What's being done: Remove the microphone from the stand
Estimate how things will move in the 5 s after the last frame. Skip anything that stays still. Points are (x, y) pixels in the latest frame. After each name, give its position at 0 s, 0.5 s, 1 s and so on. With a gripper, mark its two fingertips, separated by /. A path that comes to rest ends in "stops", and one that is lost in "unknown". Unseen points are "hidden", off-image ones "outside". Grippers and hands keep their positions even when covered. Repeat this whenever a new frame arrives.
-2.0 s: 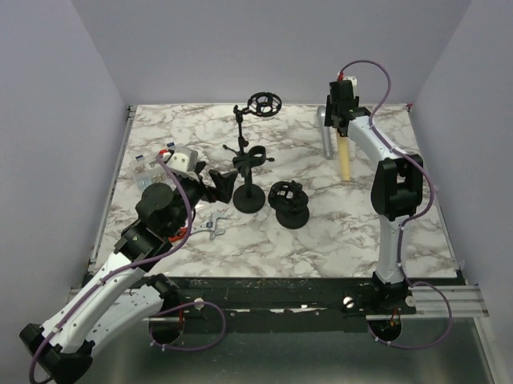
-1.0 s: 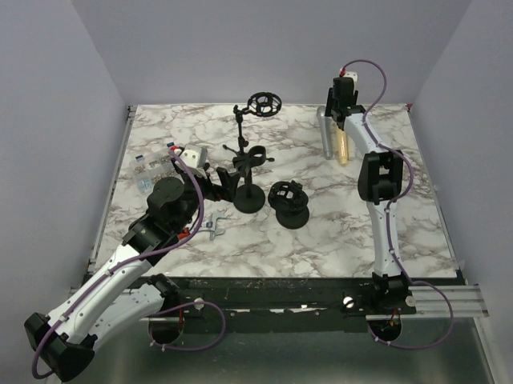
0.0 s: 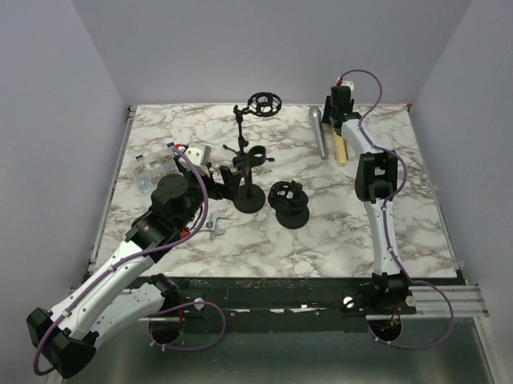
robot's left gripper: (212, 163)/(241, 171) (212, 163)/(242, 172) (210, 163)/(240, 171) (206, 162)/(236, 171) (207, 162)/(237, 171) (206, 162)/(237, 169) (204, 160)/(235, 165) (199, 167)/(230, 173) (196, 163)/(228, 171) (194, 170)/(225, 177) (192, 168)/(224, 175)
robot's right gripper: (329, 118)/(341, 120) (326, 116)/(343, 119) (328, 95)/(347, 99) (314, 134)/(331, 143) (303, 157)/(317, 165) (293, 152)/(302, 161) (262, 146)/(265, 157) (249, 143)/(249, 153) (239, 145)/(240, 152) (238, 145)/(239, 147) (244, 143)/(247, 144)

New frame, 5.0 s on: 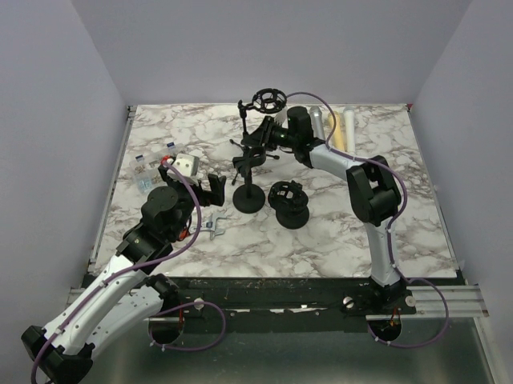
robot's right gripper: (245, 143)/(247, 144) (249, 143)/(253, 146) (256, 140)/(257, 149) (255, 141)/(256, 149) (255, 140)/(255, 145) (257, 148)/(257, 148) (258, 141)/(260, 150) (254, 134)/(256, 143) (254, 138)/(255, 139) (251, 137)/(252, 137) (255, 138)/(255, 138)

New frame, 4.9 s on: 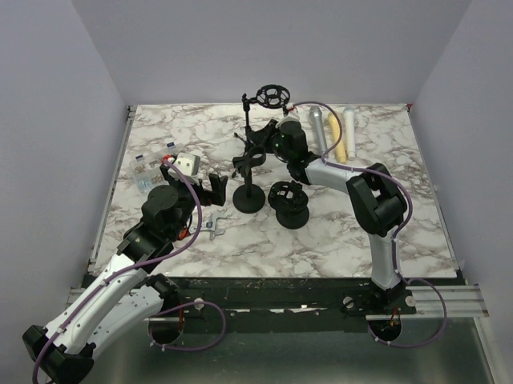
black tripod stand with shock mount: (256, 126) (257, 118) (257, 118) (257, 118) (257, 118) (259, 120) (264, 128) (264, 129) (266, 128) (271, 131) (267, 133)
robot's right gripper: (252, 135)/(253, 136) (260, 140)/(260, 140) (262, 128)/(273, 134) (250, 126)/(253, 137) (248, 119)/(249, 128) (248, 124)/(249, 127) (253, 136)/(254, 139) (259, 139)/(262, 140) (259, 136)/(263, 137) (260, 139)/(263, 140) (259, 153)/(274, 161)

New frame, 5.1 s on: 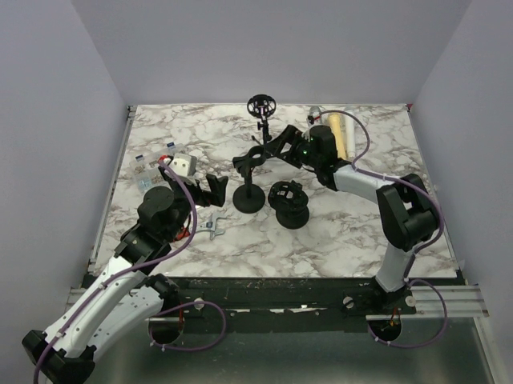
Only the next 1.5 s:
robot's left gripper: (196, 168)/(226, 176) (190, 167)/(221, 174) (179, 167)/(211, 174) (128, 170)/(164, 176)
robot's right gripper: (263, 147)/(279, 155) (280, 143)/(300, 149) (348, 146)/(375, 152) (403, 168)/(431, 177)

